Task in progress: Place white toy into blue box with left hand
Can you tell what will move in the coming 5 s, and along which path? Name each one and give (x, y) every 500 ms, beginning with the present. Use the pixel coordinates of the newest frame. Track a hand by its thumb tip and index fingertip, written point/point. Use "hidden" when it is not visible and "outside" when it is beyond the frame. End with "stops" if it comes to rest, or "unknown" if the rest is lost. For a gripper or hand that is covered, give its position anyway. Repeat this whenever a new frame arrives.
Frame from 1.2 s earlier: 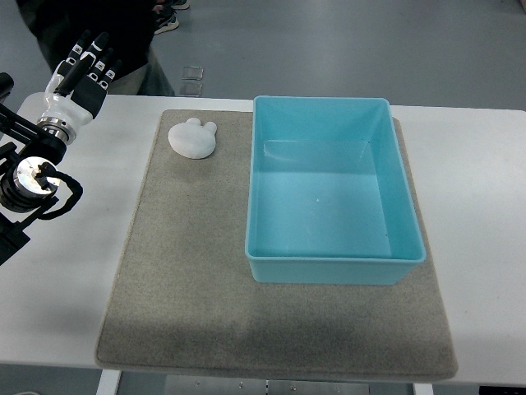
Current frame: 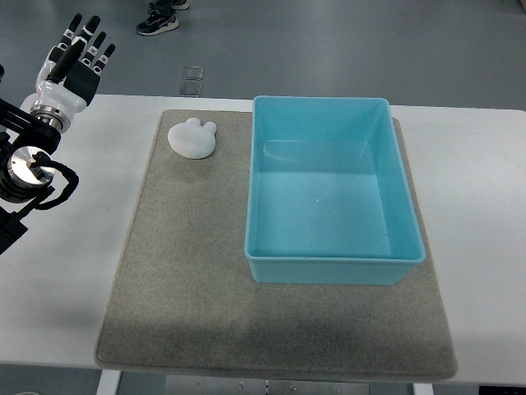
white bunny plush toy: (192, 138) (192, 138) (192, 138) (192, 138) (192, 138) (192, 138) (192, 138) (192, 138) (188, 129) (182, 72) (228, 123)
left robot hand: (96, 18)/(79, 15) (116, 36)/(97, 15) (137, 54)/(116, 15) (157, 73)/(134, 15) (163, 103)/(157, 48) (170, 133)/(180, 82) (176, 162)/(203, 115) (193, 161)/(216, 125) (189, 149)/(205, 121) (187, 89)/(187, 49) (222, 135)/(245, 89)

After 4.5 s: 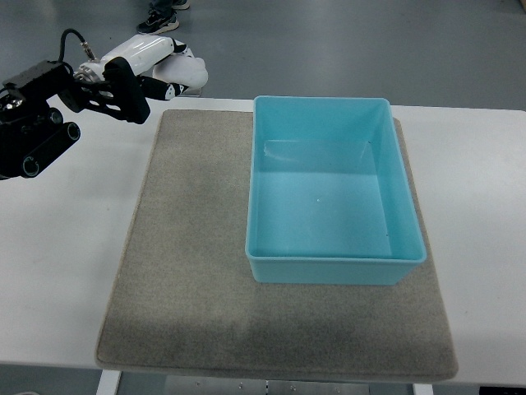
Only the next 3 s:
white bunny plush toy: (181, 71) (227, 122) (274, 174) (298, 201) (292, 196) stops
left robot hand: (187, 88)/(186, 49) (222, 134)/(244, 88) (257, 181)/(302, 128) (275, 161)/(312, 93) (224, 54)/(208, 1) (144, 24)/(116, 5) (112, 29)/(90, 22)

